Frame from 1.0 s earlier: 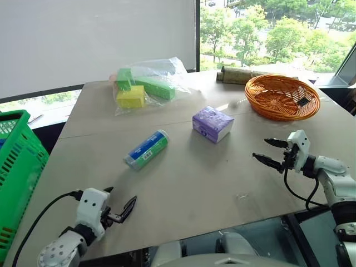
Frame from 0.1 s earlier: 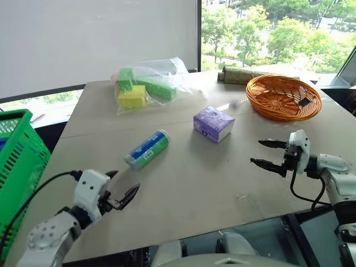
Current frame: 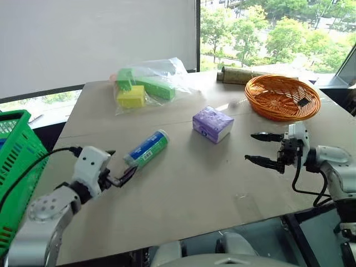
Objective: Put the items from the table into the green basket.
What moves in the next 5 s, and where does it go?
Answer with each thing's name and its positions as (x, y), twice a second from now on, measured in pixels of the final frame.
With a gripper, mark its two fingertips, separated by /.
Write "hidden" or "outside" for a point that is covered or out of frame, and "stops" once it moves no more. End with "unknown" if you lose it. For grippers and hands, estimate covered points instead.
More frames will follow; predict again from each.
blue and green roll of bags: (146, 150) (149, 149) (130, 133) hidden hidden hidden hidden hidden hidden hidden hidden
purple tissue pack: (213, 124) (215, 125) (212, 124) (212, 123) (225, 126) (220, 124) (218, 122) (215, 121) (214, 120) (219, 120) (185, 120)
left gripper: (116, 151)/(137, 166) (136, 147)/(152, 162) (121, 132)/(136, 142) outside outside outside outside outside (132, 123)/(151, 144) (191, 95)/(199, 117) (188, 108)/(186, 132)
right gripper: (250, 135)/(245, 156) (239, 128)/(234, 152) (232, 124)/(226, 149) (219, 115)/(216, 141) (206, 107)/(208, 137) (214, 111)/(212, 137) (216, 112)/(212, 133) (218, 112)/(212, 129) (221, 113)/(212, 126) (231, 121)/(224, 138) (265, 119)/(251, 132)

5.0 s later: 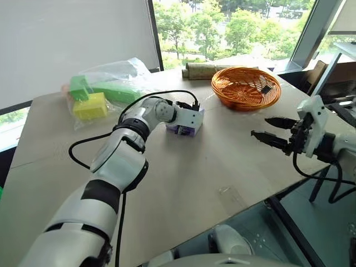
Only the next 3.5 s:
purple tissue pack: (185, 120) (178, 120) (174, 117) (171, 113) (148, 99) (122, 83) (96, 67) hidden
left gripper: (188, 108)/(186, 132) (191, 107)/(195, 132) (191, 103)/(197, 129) (179, 103)/(182, 127) (154, 90)/(162, 113) (128, 74)/(138, 98) (101, 58)/(114, 82) outside
right gripper: (265, 119)/(251, 132) (264, 121)/(250, 134) (260, 122)/(247, 135) (258, 121)/(246, 133) (252, 116)/(239, 130) (243, 111)/(232, 125) (235, 105)/(224, 121) (201, 97)/(196, 114)

